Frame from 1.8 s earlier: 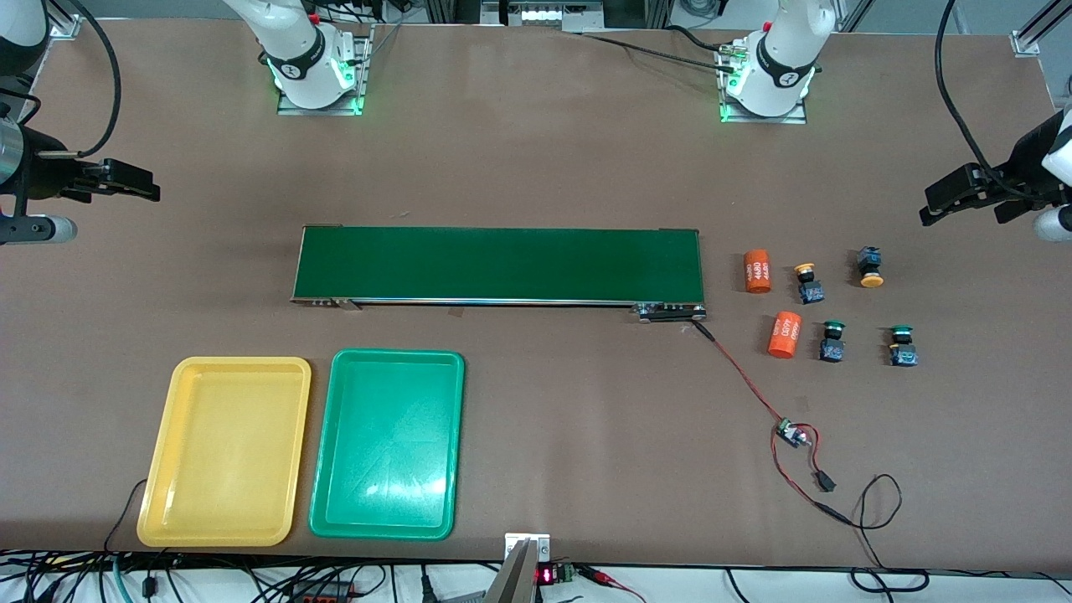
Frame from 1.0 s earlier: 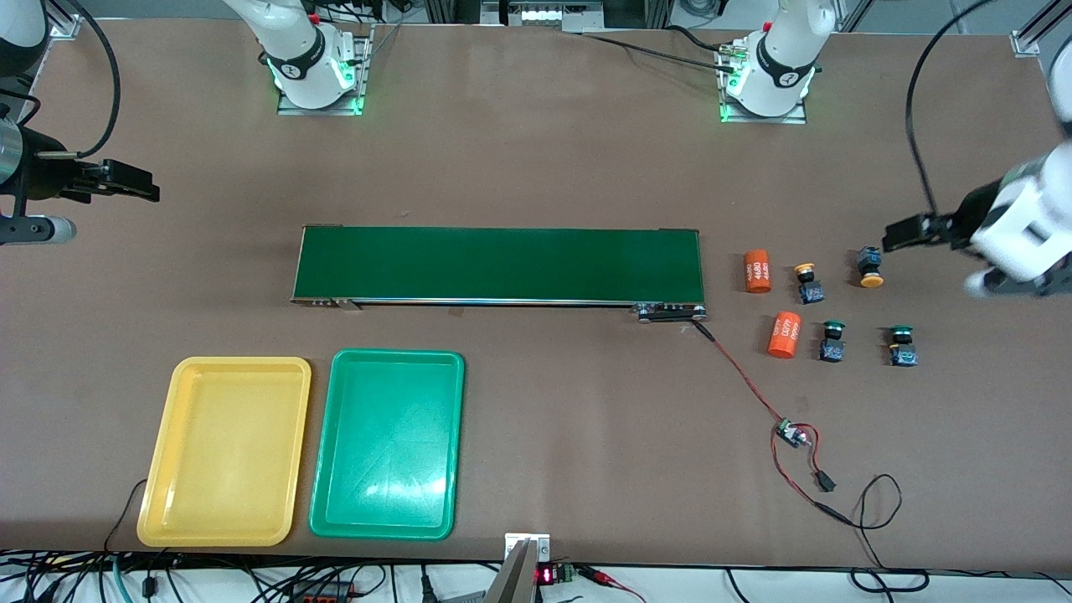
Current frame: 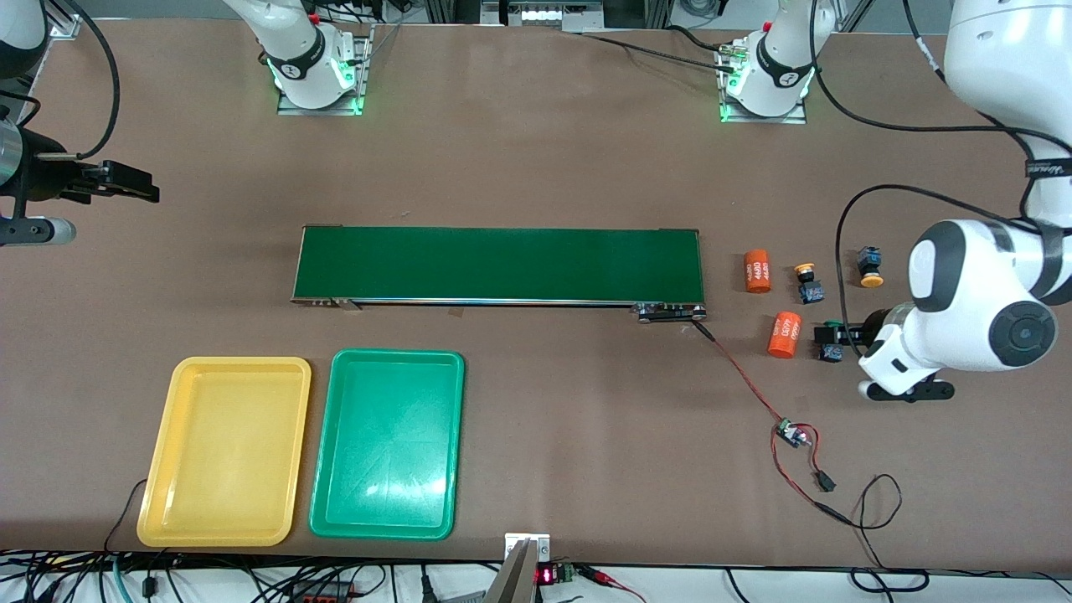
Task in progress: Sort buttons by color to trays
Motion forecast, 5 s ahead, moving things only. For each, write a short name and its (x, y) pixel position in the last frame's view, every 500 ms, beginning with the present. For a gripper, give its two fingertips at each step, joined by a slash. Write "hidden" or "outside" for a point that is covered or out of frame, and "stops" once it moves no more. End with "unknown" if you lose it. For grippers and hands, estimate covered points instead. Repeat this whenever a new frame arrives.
orange cylinder: (784, 333) (784, 333) (782, 333) (772, 329) (749, 309) (714, 275) (682, 258) (666, 258) (657, 256) (645, 255) (635, 255)
robot's left gripper: (820, 334)/(869, 333) (784, 340)/(828, 347) (760, 325)/(800, 336) (769, 329)/(792, 335) (734, 286)/(754, 302) (696, 233)/(707, 256) (684, 249)/(685, 274) (665, 246)/(665, 269) (668, 235)/(668, 279) (744, 270)/(759, 317) (826, 305)/(863, 342)
robot's right gripper: (92, 198)/(155, 196) (91, 201)/(154, 199) (96, 210)/(158, 208) (122, 202)/(182, 199) (156, 191)/(212, 187) (178, 198)/(231, 195) (200, 207)/(252, 206) (202, 209)/(254, 207) (250, 210)/(303, 208) (326, 208)/(378, 210) (359, 213)/(409, 214)

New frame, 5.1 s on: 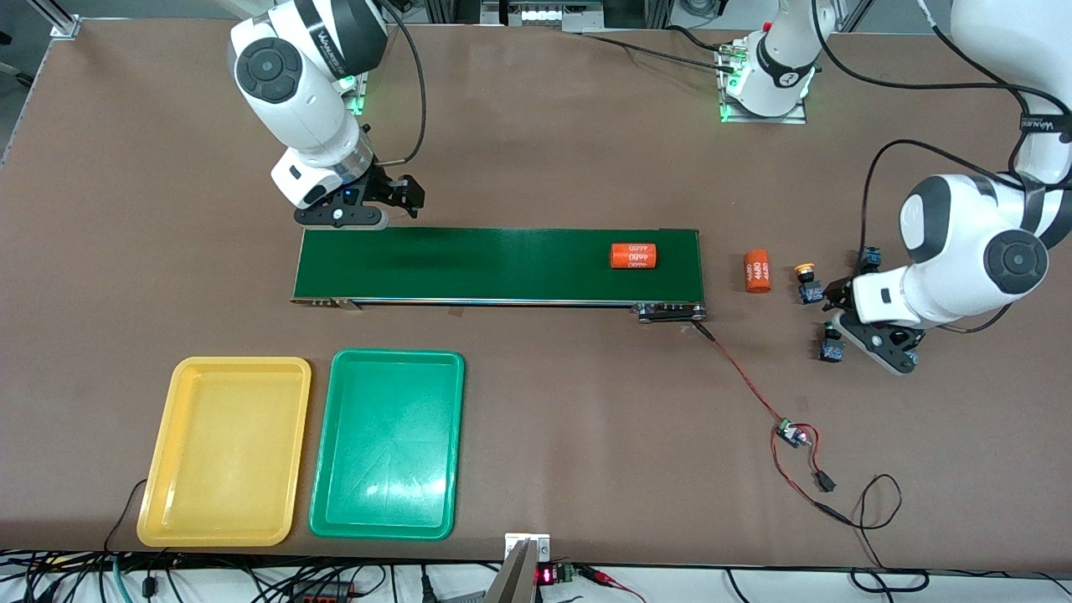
orange cylinder: (633, 255) (623, 255) (613, 255) (603, 255) (593, 255) (583, 255) (572, 255) (561, 255) (549, 255) (539, 255) (529, 255)
green push button: (833, 342) (833, 342) (833, 342) (833, 342) (819, 336) (771, 304) (716, 276) (672, 268) (656, 266) (648, 265) (638, 265)
robot's left gripper: (827, 308)/(868, 340) (816, 331)/(860, 340) (814, 345)/(856, 352) (813, 343)/(842, 348) (811, 340)/(831, 343) (754, 301)/(774, 305) (696, 278)/(717, 283) (658, 271)/(677, 274) (646, 266)/(671, 269) (666, 268)/(712, 271) (795, 315)/(839, 305)
robot's right gripper: (362, 214)/(412, 215) (374, 221)/(424, 221) (375, 222)/(424, 221) (375, 221)/(424, 221) (376, 220)/(425, 221) (377, 220)/(427, 221) (379, 219)/(429, 219) (380, 218)/(430, 219) (386, 222)/(435, 222) (404, 218)/(452, 221) (420, 228)/(467, 229)

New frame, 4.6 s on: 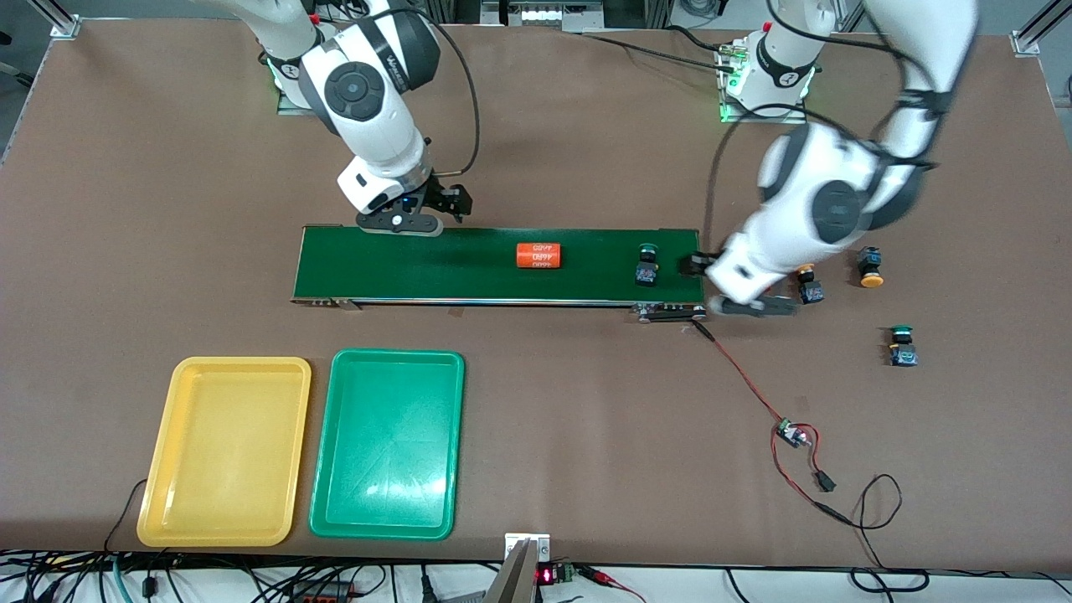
orange cylinder: (538, 255) (528, 255) (517, 255) (506, 255) (494, 255) (484, 255) (473, 255) (462, 255) (451, 255) (440, 255) (431, 255)
green push button: (647, 265) (636, 265) (626, 265) (614, 265) (603, 265) (592, 265) (581, 265) (569, 263) (560, 263) (549, 263) (540, 263)
green push button: (903, 347) (903, 347) (903, 347) (903, 347) (903, 347) (903, 347) (903, 347) (903, 347) (897, 345) (889, 342) (872, 335)
robot's left gripper: (683, 273)/(729, 274) (803, 317)/(848, 307) (868, 327)/(915, 316) (886, 334)/(933, 333) (892, 346)/(939, 349) (892, 350)/(938, 351) (883, 346)/(927, 348) (876, 345)/(919, 348) (883, 346)/(905, 348) (876, 341)/(896, 343) (858, 334)/(879, 338)
robot's right gripper: (409, 217)/(456, 220) (419, 229)/(467, 230) (415, 233)/(463, 234) (396, 245)/(443, 249) (363, 257)/(411, 263) (370, 255)/(417, 261) (366, 258)/(413, 264) (361, 253)/(407, 259) (354, 223)/(400, 224) (391, 220)/(436, 220) (404, 237)/(449, 237)

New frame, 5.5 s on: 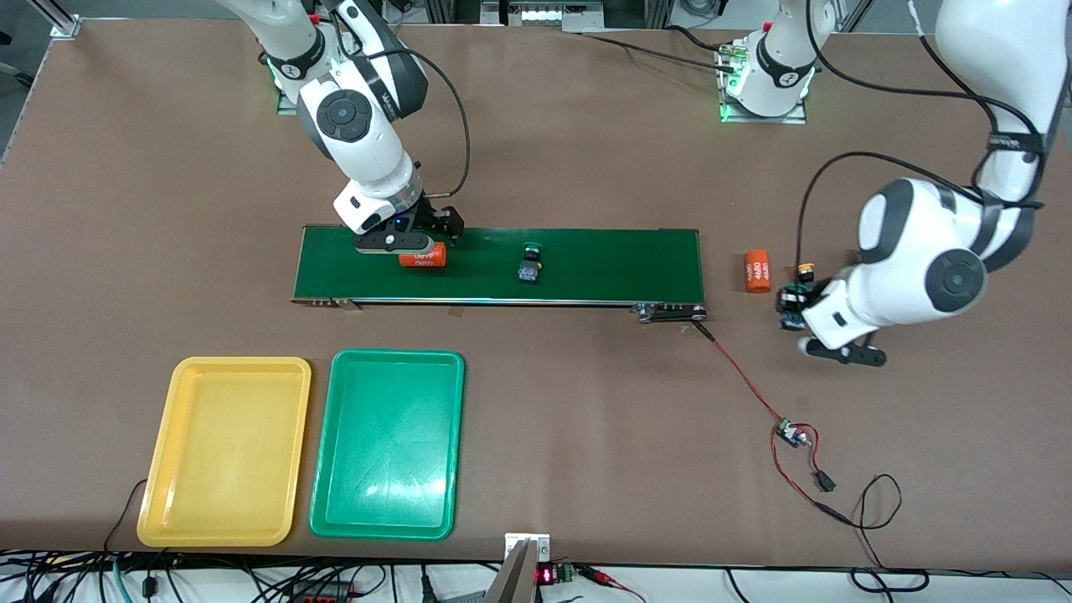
orange cylinder: (422, 255) (411, 253) (403, 253) (394, 253) (383, 253) (374, 253) (364, 253) (354, 253) (344, 253) (335, 252) (326, 252)
green push button: (529, 263) (520, 263) (510, 263) (501, 263) (490, 263) (481, 263) (472, 263) (463, 263) (454, 263) stops
green push button: (792, 308) (728, 281) (697, 271) hidden hidden (647, 263) (641, 264) (635, 264) (628, 265) (619, 265) (609, 265)
robot's left gripper: (778, 306)/(799, 309) (716, 283)/(737, 286) (669, 271)/(690, 273) (645, 259)/(665, 260) (645, 259)/(665, 260) (642, 265)/(662, 266) (639, 273)/(680, 275) (717, 291)/(764, 286) (757, 292)/(802, 290) (750, 273)/(792, 272) (739, 268)/(779, 266)
robot's right gripper: (406, 242)/(451, 243) (405, 243)/(450, 244) (402, 245)/(447, 246) (402, 245)/(448, 246) (413, 254)/(459, 254) (417, 258)/(463, 257) (422, 258)/(468, 258) (422, 259)/(467, 259) (421, 262)/(466, 262) (420, 267)/(464, 267) (422, 270)/(459, 270)

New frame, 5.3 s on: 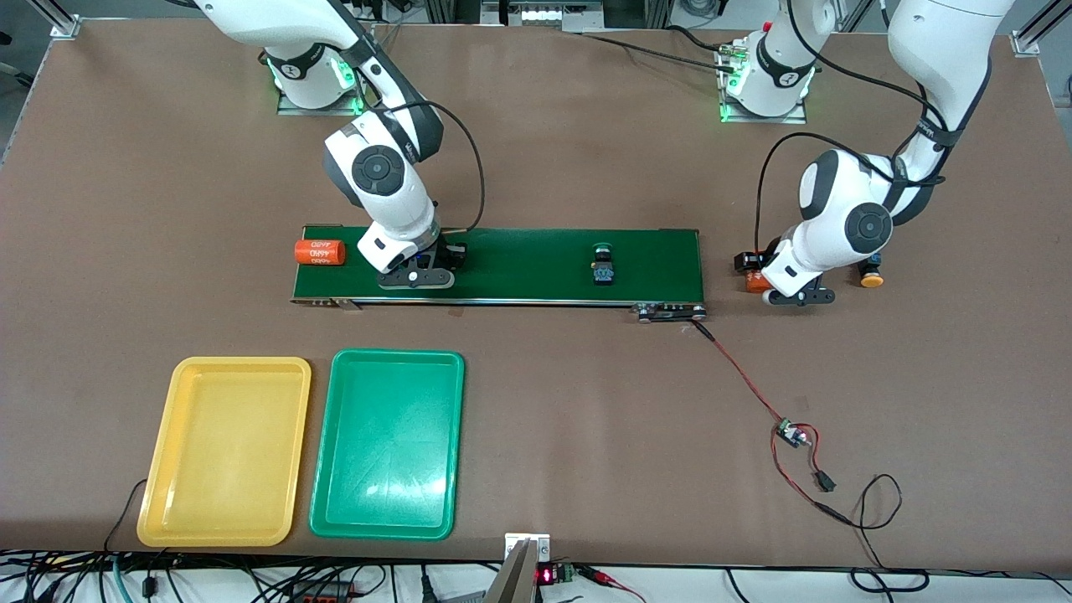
orange cylinder: (320, 251) (309, 251) (301, 251) hidden (251, 262) stops
green push button: (447, 260) (438, 262) (401, 272) (355, 293) (364, 321) (369, 346) (373, 370) (370, 386) stops
green push button: (603, 265) (593, 265) (583, 264) (572, 263) (562, 263) (552, 263) (542, 263) (532, 263) (522, 263) (512, 263) (503, 263)
orange cylinder: (757, 271) (758, 278) (742, 277) (694, 265) (672, 265) (658, 264) (644, 263) (631, 262) (622, 260) (612, 260) (603, 260)
robot's left gripper: (739, 267)/(770, 266) (751, 276)/(773, 280) (736, 260)/(757, 273) (703, 248)/(715, 269) (676, 253)/(682, 275) (654, 244)/(658, 266) (651, 238)/(656, 275) (695, 255)/(711, 301) (796, 287)/(827, 325) (827, 300)/(865, 315) (818, 306)/(856, 305)
robot's right gripper: (429, 273)/(449, 272) (426, 278)/(445, 278) (377, 288)/(398, 288) (326, 307)/(347, 306) (346, 342)/(367, 340) (350, 383)/(370, 382) (357, 394)/(377, 393) (341, 382)/(387, 381) (336, 334)/(387, 332) (350, 302)/(398, 302) (386, 284)/(431, 286)

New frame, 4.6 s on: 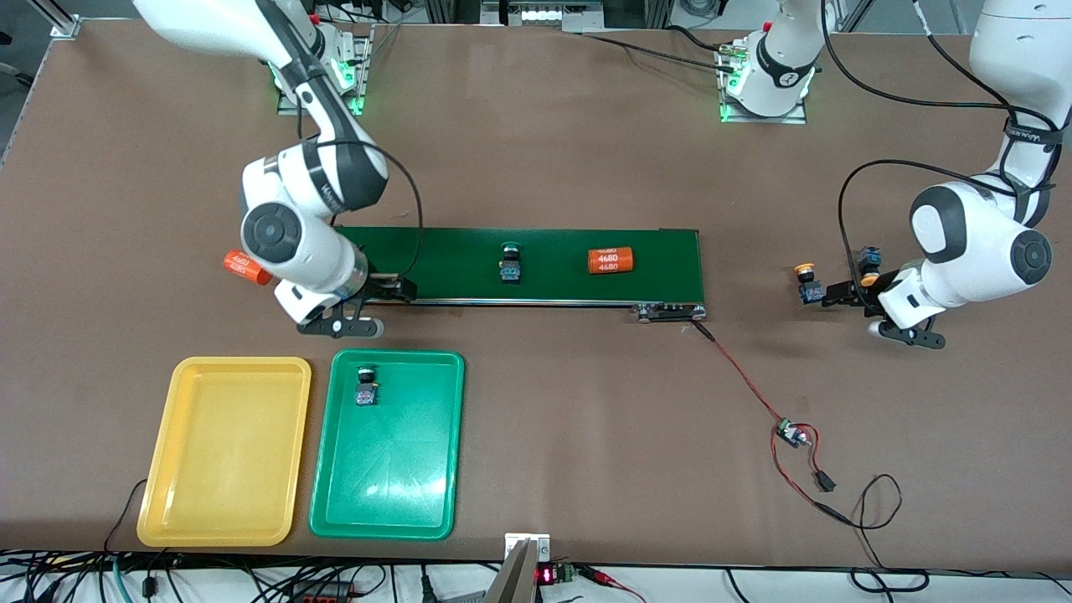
green push button: (509, 263) (500, 263) (491, 263) (482, 263) (472, 263) (462, 263) (456, 263) (452, 262) (448, 262) (432, 282) (404, 318)
orange cylinder: (610, 260) (600, 260) (591, 260) (582, 260) (572, 260) (563, 260) (553, 260) (542, 260) (532, 260) (522, 260) (514, 260)
yellow push button: (809, 283) (809, 283) (809, 283) (806, 282) (794, 276) (783, 270) (747, 266) (700, 263) (663, 261) (656, 263) (652, 265)
robot's left gripper: (825, 303)/(864, 313) (816, 303)/(854, 302) (800, 297)/(837, 292) (791, 291)/(828, 285) (793, 286)/(810, 284) (786, 276)/(804, 276) (716, 259)/(736, 264) (673, 254)/(692, 260) (658, 265)/(676, 270) (656, 264)/(700, 276) (785, 294)/(830, 291)
robot's right gripper: (358, 298)/(405, 300) (395, 278)/(441, 281) (400, 269)/(447, 272) (401, 269)/(447, 271) (402, 269)/(448, 272) (407, 268)/(453, 270) (408, 268)/(454, 271) (410, 270)/(455, 273) (423, 275)/(446, 276) (414, 287)/(435, 288) (378, 347)/(400, 346)

